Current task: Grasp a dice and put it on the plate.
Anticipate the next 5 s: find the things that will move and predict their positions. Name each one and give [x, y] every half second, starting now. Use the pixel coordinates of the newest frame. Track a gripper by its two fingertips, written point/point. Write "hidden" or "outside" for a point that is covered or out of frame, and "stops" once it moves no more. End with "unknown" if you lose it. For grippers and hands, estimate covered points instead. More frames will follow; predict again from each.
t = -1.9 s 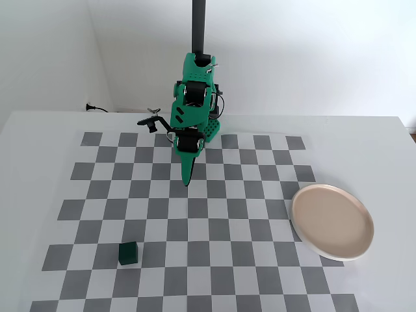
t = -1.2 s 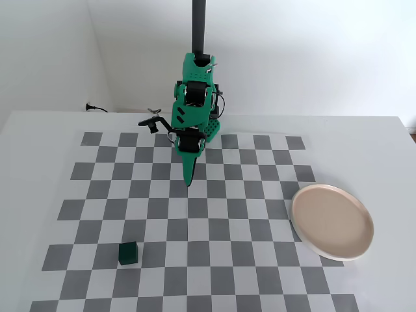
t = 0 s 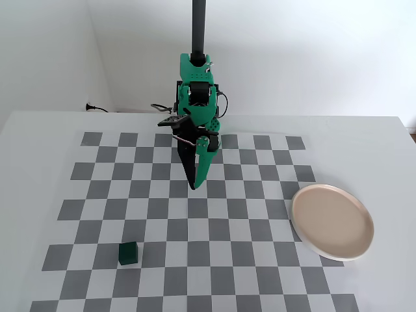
gripper: [194, 190]/[194, 190] [194, 190]/[195, 190] [192, 193]/[214, 193] [192, 200]/[215, 200] [178, 221]/[203, 224] [136, 232]/[160, 241] [103, 240]/[125, 252] [112, 245]/[135, 257] [114, 249]/[137, 260] [121, 251]/[143, 261] [121, 253]/[143, 263]

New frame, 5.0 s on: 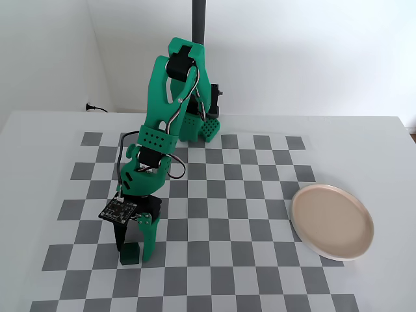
dark green cube: [129, 253] [129, 254] [132, 251] [136, 247] [162, 238] [194, 228] [235, 214] [278, 197] [307, 189] [328, 196] [340, 206]
gripper: [121, 253]/[143, 263] [120, 257]/[138, 266] [121, 258]/[133, 263] [131, 252]/[144, 257] [131, 247]/[144, 252] [166, 241]/[181, 244] [229, 225]/[244, 223] [276, 208]/[289, 203] [299, 199]/[309, 191] [327, 207]/[335, 198] [336, 216]/[347, 206]

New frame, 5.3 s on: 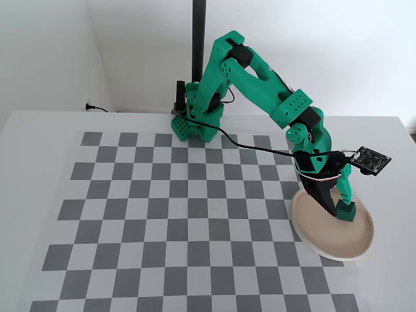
dark green cube: [346, 211] [350, 208] [354, 205] stops
gripper: [338, 216]/[349, 205] [335, 206]/[347, 195] [317, 169]/[317, 169] [257, 157]/[257, 157] [231, 169]/[231, 169] [220, 185]/[220, 185] [215, 180]/[215, 180] [213, 177]/[213, 177] [210, 177]/[210, 177] [199, 178]/[199, 178] [193, 181]/[193, 181]

